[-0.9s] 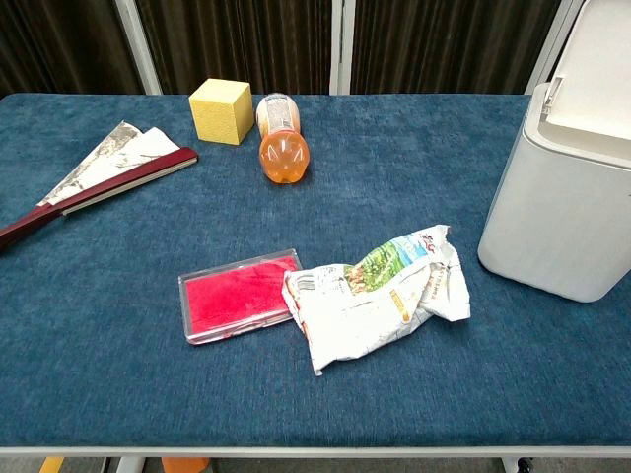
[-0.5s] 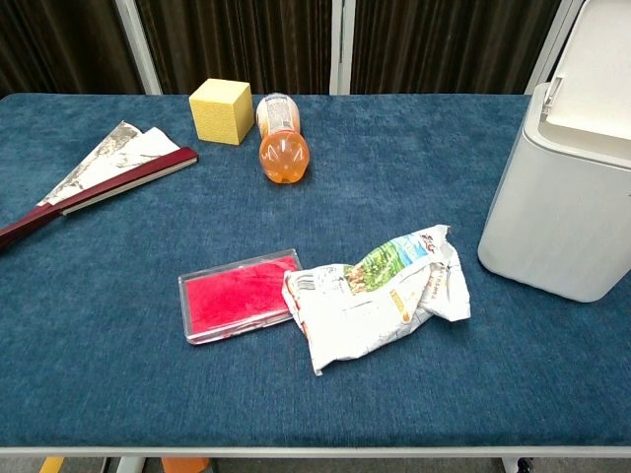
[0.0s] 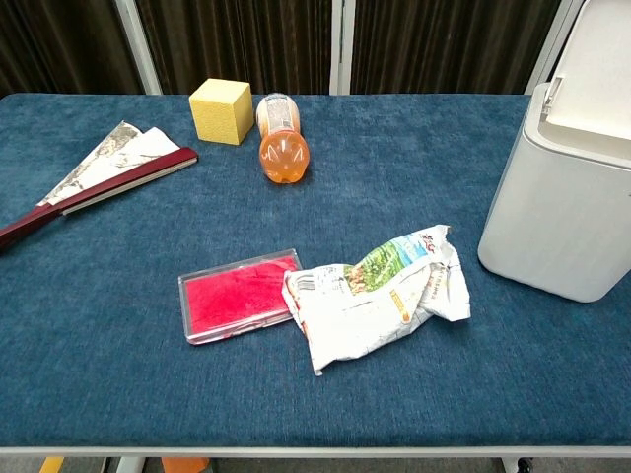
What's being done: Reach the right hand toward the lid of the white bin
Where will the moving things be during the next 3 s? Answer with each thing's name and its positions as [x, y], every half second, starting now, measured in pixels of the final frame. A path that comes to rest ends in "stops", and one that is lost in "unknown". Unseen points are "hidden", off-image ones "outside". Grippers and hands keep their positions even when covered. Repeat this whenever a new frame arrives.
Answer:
white bin lid: [607, 65] [607, 65] [607, 65] [603, 64] [602, 76] [597, 110] [591, 128]

